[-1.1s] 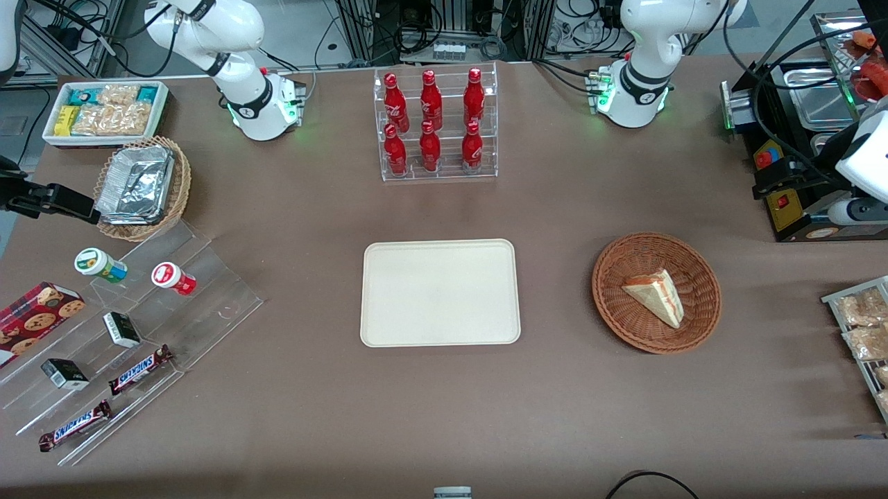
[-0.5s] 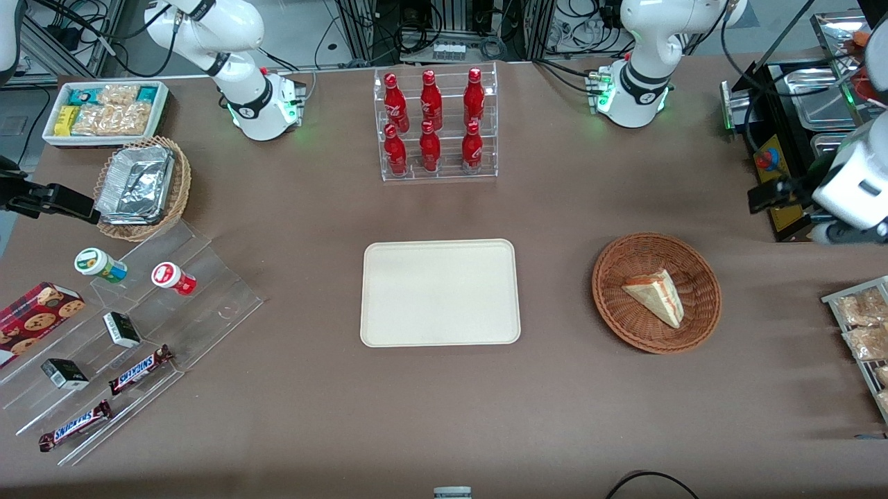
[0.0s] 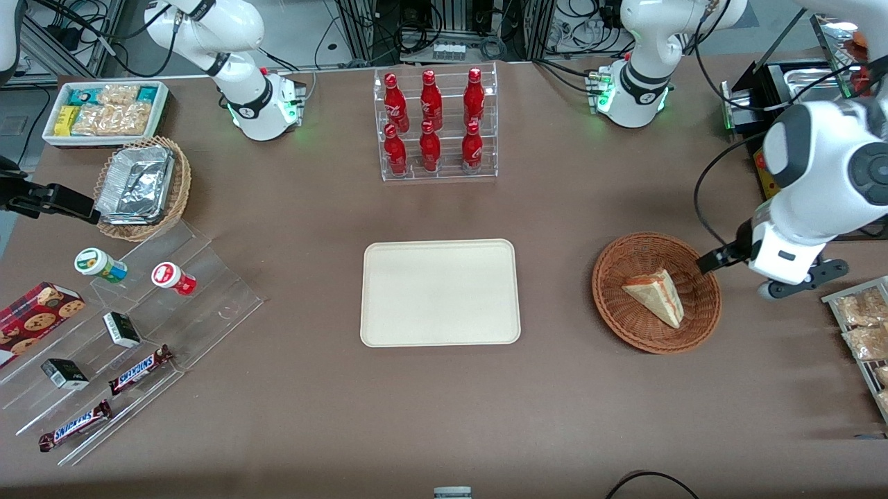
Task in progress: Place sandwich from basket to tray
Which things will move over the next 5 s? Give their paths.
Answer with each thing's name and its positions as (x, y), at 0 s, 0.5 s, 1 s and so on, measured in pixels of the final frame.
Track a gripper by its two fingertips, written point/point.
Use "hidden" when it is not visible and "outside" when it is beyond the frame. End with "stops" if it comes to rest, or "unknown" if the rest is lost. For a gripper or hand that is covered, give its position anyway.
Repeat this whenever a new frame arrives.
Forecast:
triangular sandwich: (658, 295) (658, 295) (658, 295) (658, 295) (658, 295) (625, 291) (589, 287) (507, 286) (454, 294) (436, 292) (436, 292)
gripper: (704, 268)/(746, 252) (669, 291)/(696, 266) (660, 296)/(684, 271) (651, 297)/(674, 273) (646, 294)/(655, 283) (657, 285)/(663, 279) (592, 261)/(598, 258) (498, 258)/(505, 257) (448, 275)/(454, 275) (432, 273)/(438, 273) (430, 277)/(442, 277)

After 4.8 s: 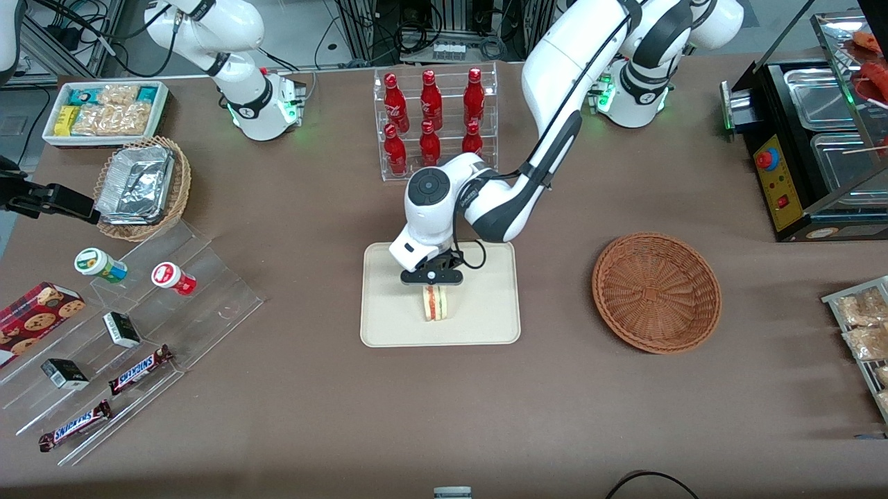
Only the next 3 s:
gripper: (432, 274)/(438, 274) (422, 277)/(448, 276) (455, 269)/(497, 258) (537, 247)/(584, 232) (653, 237)/(707, 227) (767, 228)/(825, 229) (762, 221)/(818, 220)

